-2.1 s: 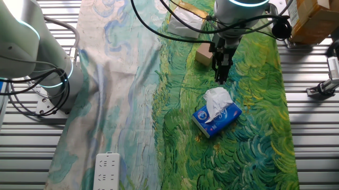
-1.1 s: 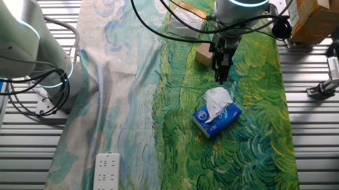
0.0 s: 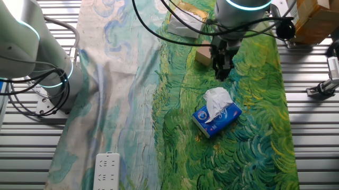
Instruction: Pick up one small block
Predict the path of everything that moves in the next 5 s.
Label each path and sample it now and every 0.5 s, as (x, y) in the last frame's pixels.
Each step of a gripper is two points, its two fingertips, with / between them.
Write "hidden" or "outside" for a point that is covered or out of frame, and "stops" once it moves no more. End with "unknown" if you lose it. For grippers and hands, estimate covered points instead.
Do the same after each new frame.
gripper: (214, 55)/(218, 79) (215, 65)/(217, 71) (215, 68)/(215, 68) (216, 67)/(216, 67) (221, 60)/(221, 60) (222, 59)/(222, 59) (222, 60)/(222, 60) (222, 60)/(222, 60) (222, 60)/(222, 60) (216, 49)/(217, 50) (207, 36)/(215, 44)

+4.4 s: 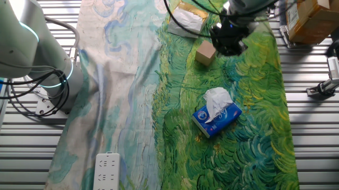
small wooden block: (206, 53) (206, 53) (206, 53) (206, 53) (206, 53) (206, 53) (206, 53) (206, 53) (206, 53) (205, 53) (209, 45)
gripper: (218, 53)/(218, 53) (208, 37)/(214, 43) (201, 37)/(217, 51) (198, 38)/(217, 55) (196, 41)/(215, 57) (197, 42)/(214, 56) (198, 43)/(213, 56) (198, 43)/(213, 56) (198, 43)/(213, 56) (200, 45)/(211, 54) (205, 38)/(216, 49)

